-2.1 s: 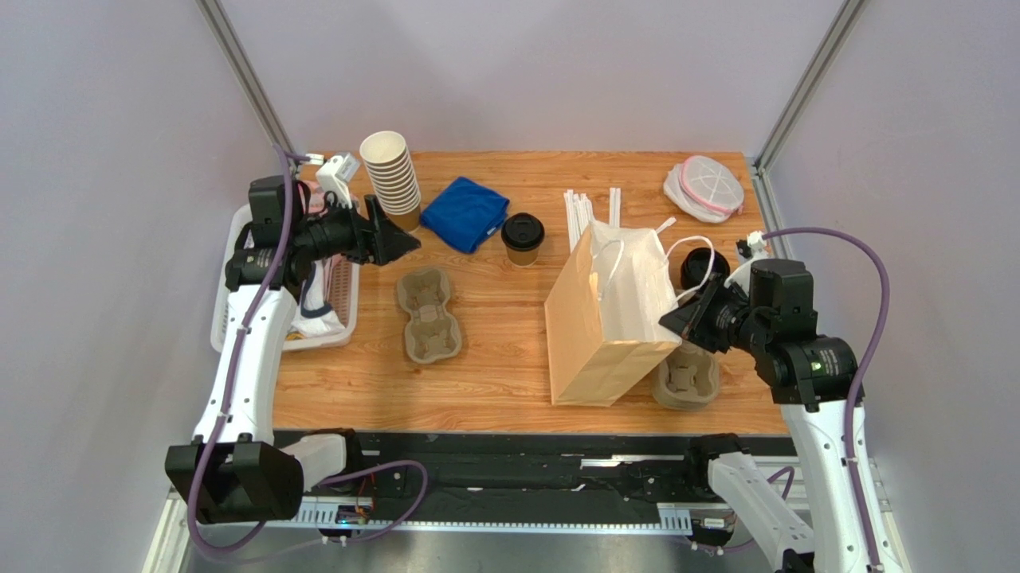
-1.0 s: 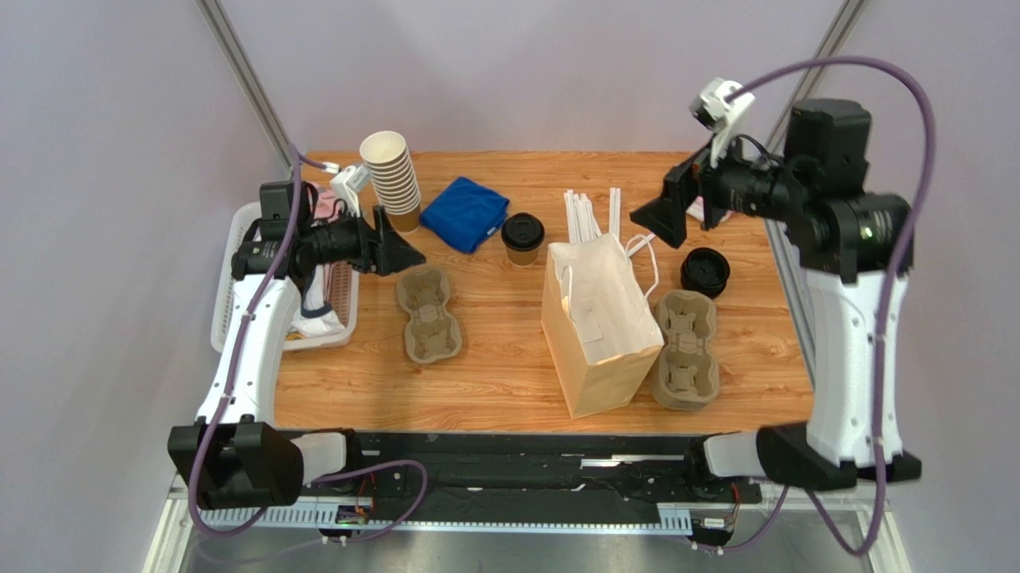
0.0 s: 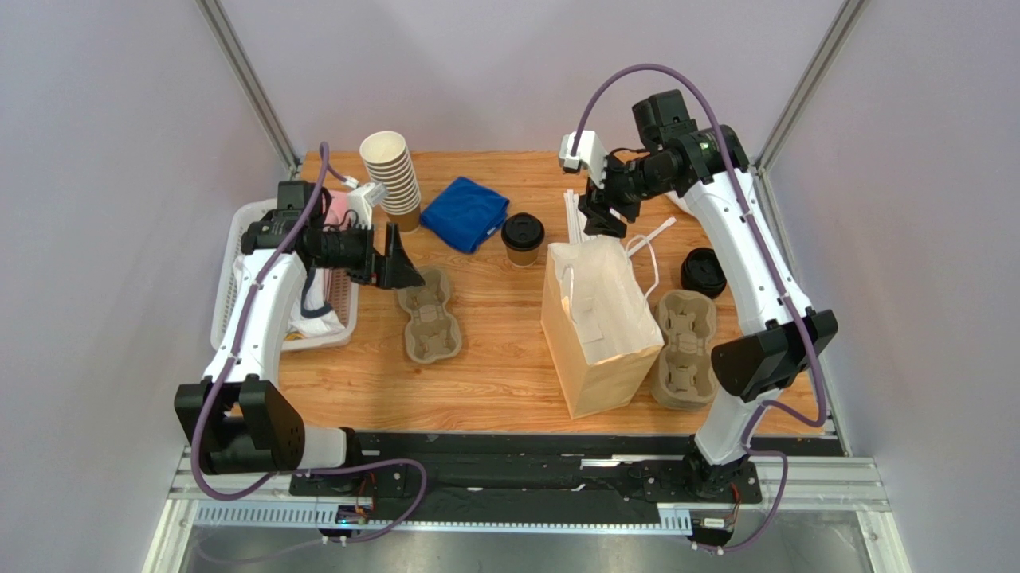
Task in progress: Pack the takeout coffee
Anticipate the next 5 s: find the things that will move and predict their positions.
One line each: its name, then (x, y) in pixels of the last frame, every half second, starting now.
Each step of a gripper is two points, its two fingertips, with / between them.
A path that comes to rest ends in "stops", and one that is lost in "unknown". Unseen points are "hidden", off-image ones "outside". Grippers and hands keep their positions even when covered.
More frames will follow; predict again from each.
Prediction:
brown paper bag: (601, 328) (601, 328) (601, 328) (600, 327) (600, 327) (594, 328) (566, 330) (532, 334) stops
robot's right gripper: (588, 231)/(593, 201) (588, 232)/(593, 202) (587, 235)/(589, 202) (586, 238)/(584, 211) (581, 237)/(580, 230) (579, 243)/(579, 243) (570, 261)/(570, 261) (566, 265)/(566, 263) (564, 268)/(570, 250) (569, 266)/(578, 244) (573, 257)/(575, 253)

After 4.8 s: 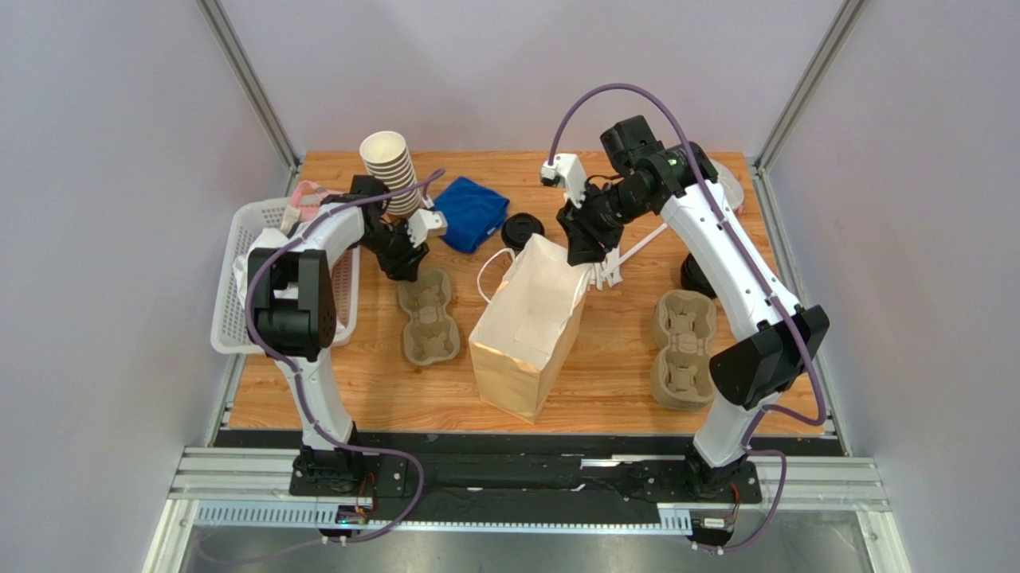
brown paper bag: (528, 331) (535, 326) (542, 314) (550, 311) (542, 315) (534, 315) (531, 317) (526, 320) (523, 326) (519, 338) (512, 344)
pulp cup carrier: (427, 317) (427, 314) (421, 245) (425, 214) (518, 224) (538, 212) (537, 243) (535, 279) (522, 324) (513, 343) (514, 344)
robot's left gripper: (413, 269)/(417, 280) (415, 276)/(415, 276) (392, 198)/(392, 198) (357, 143)/(357, 143) (483, 155)/(483, 155) (501, 152)/(501, 152) (516, 185)/(516, 185) (523, 219)/(523, 219) (515, 279)/(515, 279) (516, 293)/(516, 293) (512, 299)/(512, 299)
robot's right gripper: (571, 262)/(577, 248) (574, 254)/(574, 254) (578, 246)/(578, 246) (578, 247)/(578, 247) (573, 250)/(573, 250) (572, 249)/(572, 249) (571, 250)/(571, 250) (560, 258)/(560, 258) (552, 257)/(552, 257) (540, 273)/(540, 273) (539, 277)/(539, 277)

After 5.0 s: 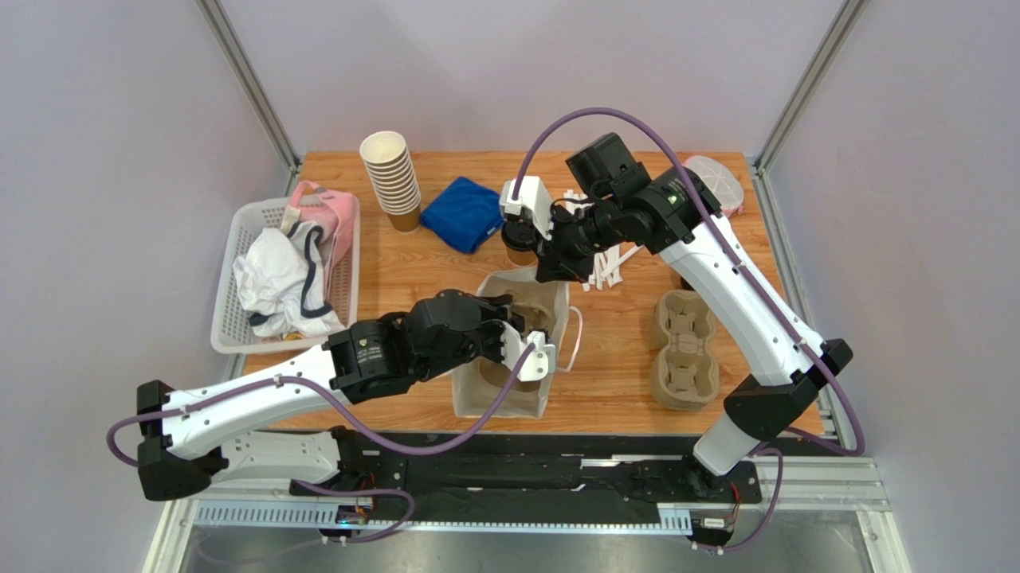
brown paper bag: (512, 344) (501, 345) (508, 352) (510, 356) (507, 358) (496, 361) (496, 388) (526, 379) (557, 360) (589, 350) (593, 352)
pulp cup carrier: (515, 344) (504, 353) (508, 366) (510, 372) (507, 374) (499, 374) (507, 382) (529, 387) (560, 374) (588, 366) (591, 369)
robot's left gripper: (512, 301)/(512, 301) (510, 316)/(510, 316) (512, 320)/(512, 320) (509, 327)/(509, 327) (505, 328)/(504, 341) (505, 332)/(505, 336) (509, 323)/(508, 339) (494, 307)/(494, 335) (452, 162)/(486, 205) (493, 192)/(525, 212) (502, 208)/(534, 226)
robot's right gripper: (539, 278)/(539, 278) (537, 280)/(537, 280) (534, 285)/(534, 285) (534, 289)/(534, 289) (536, 292)/(536, 292) (537, 295)/(537, 295) (542, 303)/(542, 303) (549, 302)/(549, 302) (605, 289)/(605, 289) (633, 284)/(633, 284) (629, 286)/(629, 286)

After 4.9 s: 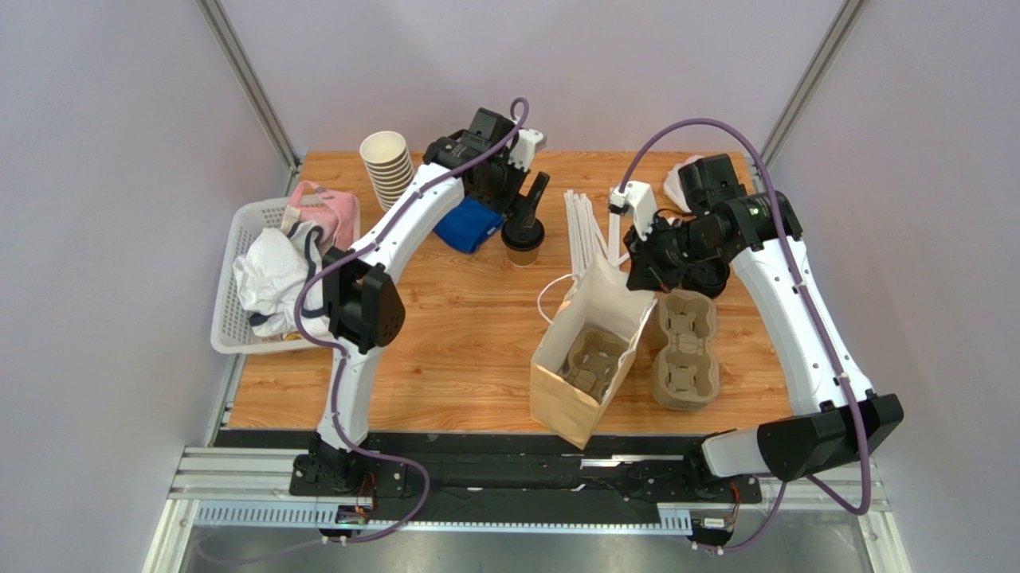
coffee cup with black lid: (523, 237) (523, 237) (523, 237) (523, 237) (524, 238) (517, 249) (481, 300) (464, 328) (462, 333) (462, 333) (457, 291)
robot's left gripper: (501, 206)/(534, 223) (505, 213)/(536, 231) (511, 215)/(542, 234) (513, 221)/(543, 239) (514, 221)/(542, 239) (511, 227)/(536, 245) (470, 266)/(491, 293) (454, 313)/(472, 341) (454, 313)/(469, 342) (453, 312)/(468, 342) (442, 295)/(459, 326)
robot's right gripper: (630, 286)/(630, 286) (625, 284)/(625, 284) (623, 284)/(623, 284) (622, 284)/(622, 284) (623, 284)/(623, 284) (622, 284)/(622, 284) (618, 278)/(618, 278) (610, 275)/(610, 275) stops

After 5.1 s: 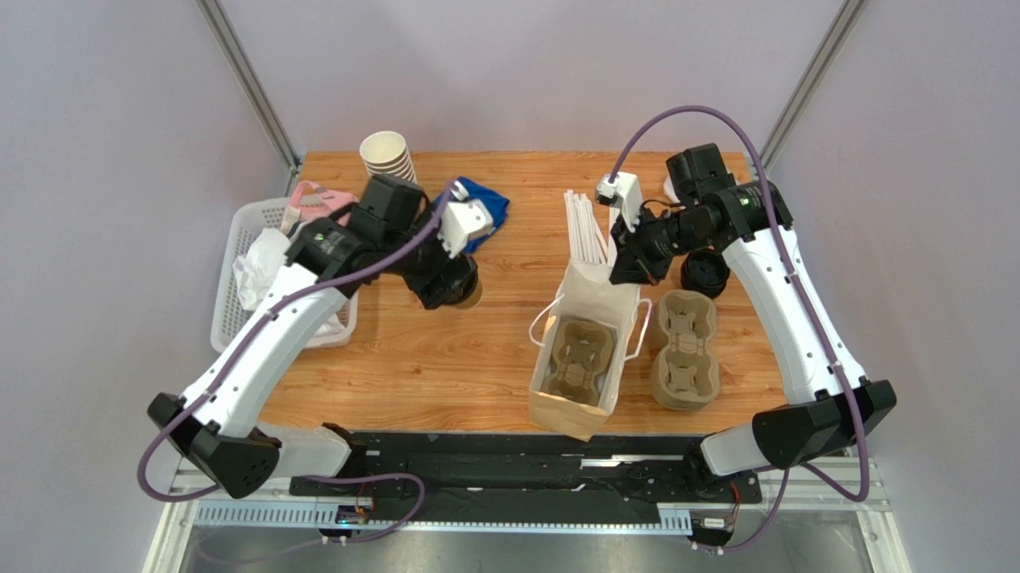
brown paper bag: (583, 350) (580, 355) (575, 356) (569, 360) (564, 364) (551, 374) (548, 374) (535, 368) (509, 357) stops
pulp cup carrier: (579, 361) (577, 369) (574, 368) (566, 373) (561, 377) (548, 382) hidden hidden (510, 352) (516, 358) (516, 361)
coffee cup with black lid: (456, 282) (506, 209) (563, 291) (558, 319) (558, 343) hidden hidden hidden hidden hidden hidden
robot's left gripper: (441, 261)/(461, 294) (474, 181)/(493, 234) (551, 256)/(551, 310) (567, 276)/(555, 326) (570, 309)/(555, 352) (555, 336)/(536, 376) (557, 342)/(534, 382) (546, 344)/(525, 383) (514, 311)/(502, 352) (514, 319)/(499, 360) (509, 323)/(495, 364)
robot's right gripper: (612, 280)/(612, 280) (611, 287)/(611, 287) (604, 285)/(604, 285) (593, 289)/(593, 289) (590, 294)/(590, 294) (598, 297)/(616, 270) (556, 262)/(565, 224) (538, 259)/(538, 259) (581, 327)/(587, 312) (558, 297)/(574, 263) (551, 327)/(560, 294)

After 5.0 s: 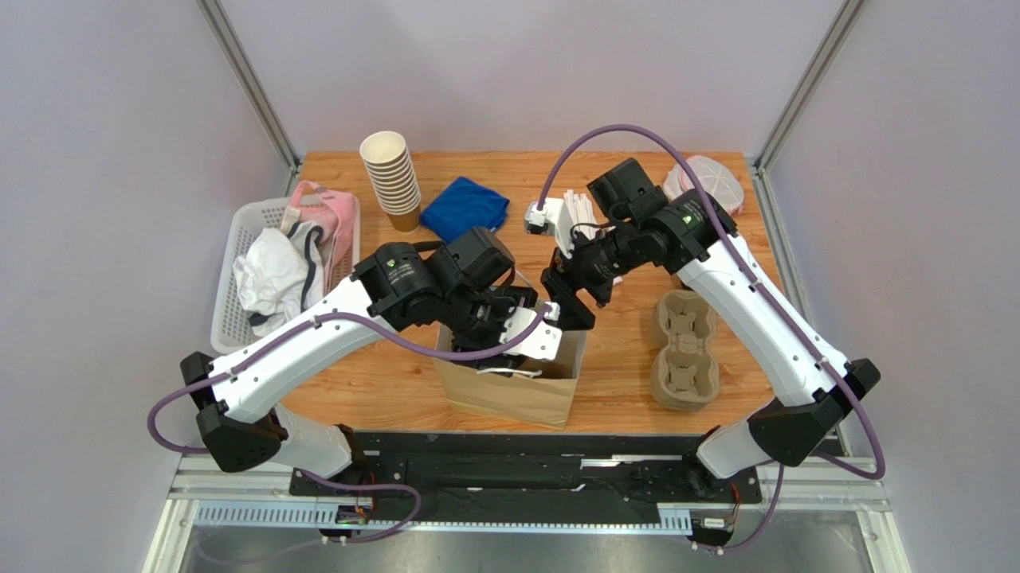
brown paper bag: (512, 364) (510, 364) (517, 368) (513, 368) (513, 363) (510, 364) (506, 370) (503, 377) (499, 384) stops
pulp cup carrier: (516, 361) (516, 364) (524, 375) (524, 364) (519, 360) (517, 361) (513, 363) hidden hidden (514, 383) (516, 387)
robot's left gripper: (509, 323)/(495, 364) (496, 330)/(485, 373) (484, 352)/(473, 395) (481, 349)/(473, 390) (482, 339)/(477, 378) (492, 327)/(489, 364) (493, 340)/(486, 377) (487, 336)/(480, 372) (485, 340)/(476, 378) (484, 349)/(473, 387) (494, 351)/(484, 389)
robot's right gripper: (551, 327)/(560, 294) (546, 311)/(546, 310) (555, 336)/(555, 336) (553, 332)/(553, 332) (549, 347)/(549, 347) (546, 351)/(546, 351) (545, 357)/(545, 357) (542, 368)/(542, 368) (540, 375)/(540, 375) (535, 381)/(535, 381) (548, 369)/(548, 369)

